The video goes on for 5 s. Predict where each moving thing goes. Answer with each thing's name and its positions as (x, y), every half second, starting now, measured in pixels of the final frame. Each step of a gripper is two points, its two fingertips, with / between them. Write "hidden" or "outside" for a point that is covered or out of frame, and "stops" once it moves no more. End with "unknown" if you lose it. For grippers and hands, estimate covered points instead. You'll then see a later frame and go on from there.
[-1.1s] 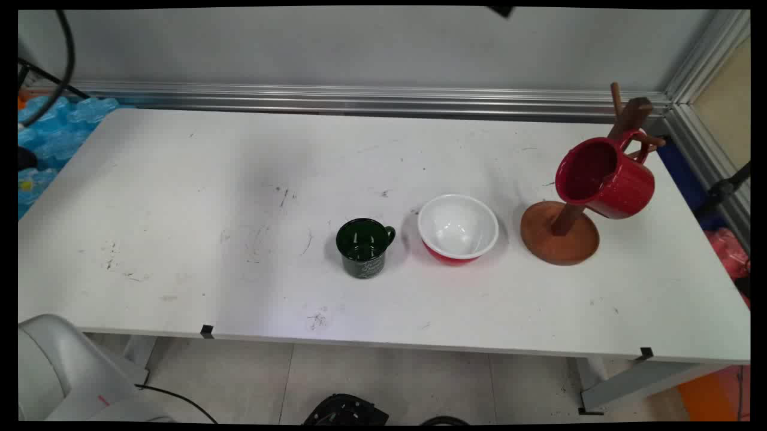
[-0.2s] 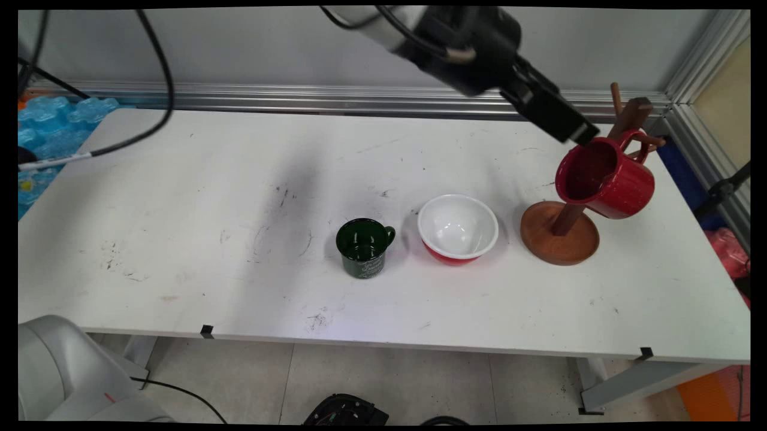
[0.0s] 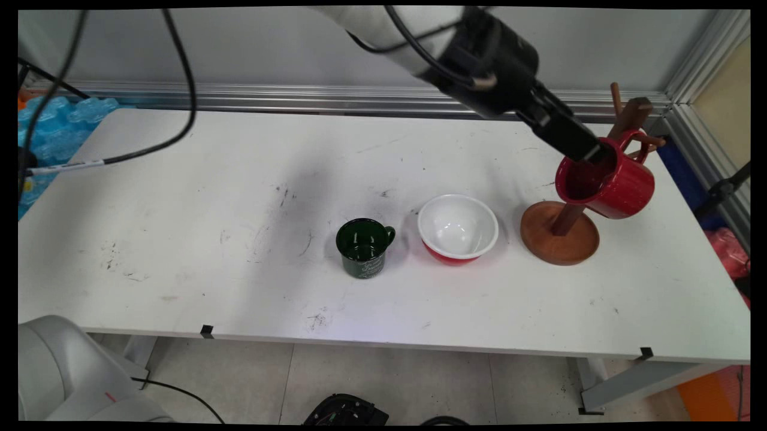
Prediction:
red mug: (606, 176) (606, 176) (606, 176) (606, 176) (607, 177) (609, 178) (613, 178) (624, 173) (634, 172) (613, 173) (549, 156)
black robot gripper: (603, 157)/(558, 138) (624, 189)/(581, 164) (648, 212)/(603, 182) (662, 220)/(615, 187) (662, 219)/(621, 191) (652, 213)/(626, 195) (645, 208)/(632, 197) (655, 207)/(642, 197) (666, 210)/(653, 200) (641, 213)/(629, 202) (574, 193)/(564, 183)

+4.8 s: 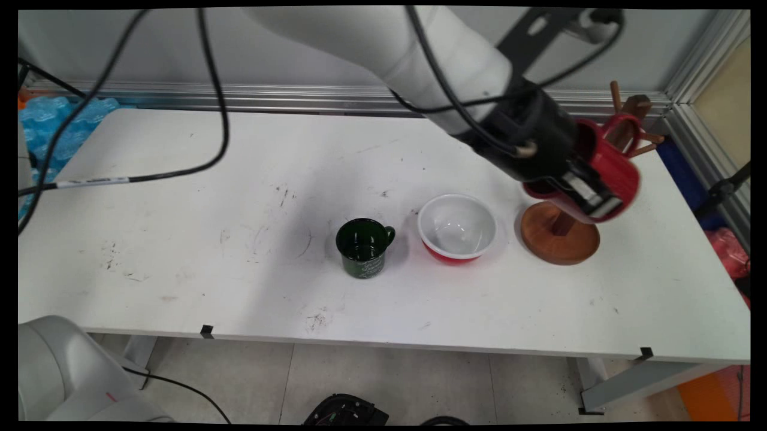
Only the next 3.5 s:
red mug: (584, 171) (497, 134) (417, 96) (386, 98) (371, 120) (365, 150) (363, 167) (363, 173)
black robot gripper: (609, 210)/(598, 199) (522, 168)/(514, 160) (440, 123)/(434, 116) (410, 122)/(403, 114) (395, 140)/(388, 133) (386, 169)/(381, 162) (381, 187)/(375, 179) (380, 193)/(372, 183)

